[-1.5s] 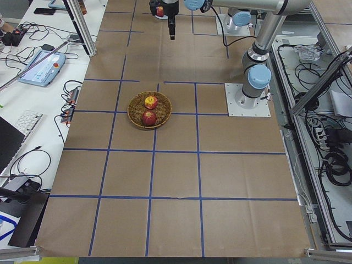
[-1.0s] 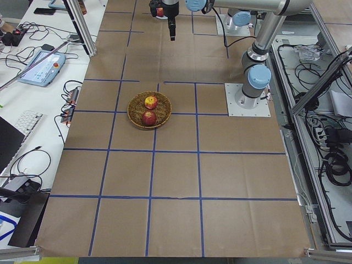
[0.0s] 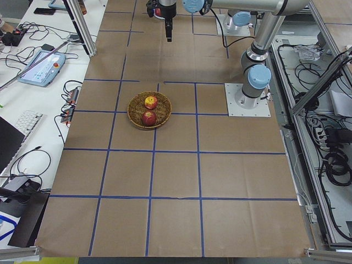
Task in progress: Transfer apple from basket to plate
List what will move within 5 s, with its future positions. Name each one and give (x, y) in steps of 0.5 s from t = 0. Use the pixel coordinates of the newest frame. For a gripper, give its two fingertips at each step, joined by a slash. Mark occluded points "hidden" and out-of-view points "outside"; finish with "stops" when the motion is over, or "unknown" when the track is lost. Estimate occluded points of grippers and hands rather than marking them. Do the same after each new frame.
yellow-red apple: (151, 102) (151, 102) (151, 102) (151, 102) (151, 102) (151, 102) (151, 102) (152, 95) (155, 77) (159, 59) (160, 55)
robot's left gripper: (170, 42)/(170, 30) (166, 46)/(168, 35) (155, 65)/(160, 53) (145, 85)/(152, 74) (143, 98)/(151, 87) (147, 104)/(154, 94) (147, 109)/(153, 98) (148, 107)/(152, 101) (149, 90)/(152, 84) (158, 64)/(158, 59) (160, 54)/(160, 49)

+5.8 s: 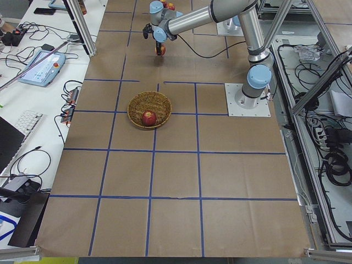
robot's left gripper: (160, 55)/(160, 50) (160, 57)/(161, 51) (160, 56)/(160, 48) (158, 48)/(158, 39) (159, 45)/(162, 36) (166, 50)/(168, 40) stops
robot's right gripper: outside outside outside outside outside (164, 3)/outside (158, 25)/(160, 17) (159, 42)/(161, 34) (160, 53)/(161, 44) (160, 55)/(162, 47) (159, 55)/(161, 49)

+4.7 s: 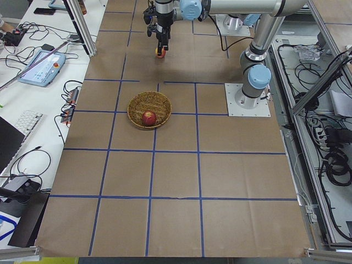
yellow-red apple: (160, 52) (158, 46) (156, 40) hidden hidden hidden hidden hidden hidden hidden hidden
robot's right gripper: (160, 55)/(161, 48) (159, 54)/(160, 49) (156, 42)/(157, 37) (156, 15)/(157, 10) outside outside (163, 2)/outside (165, 3)/outside outside outside outside

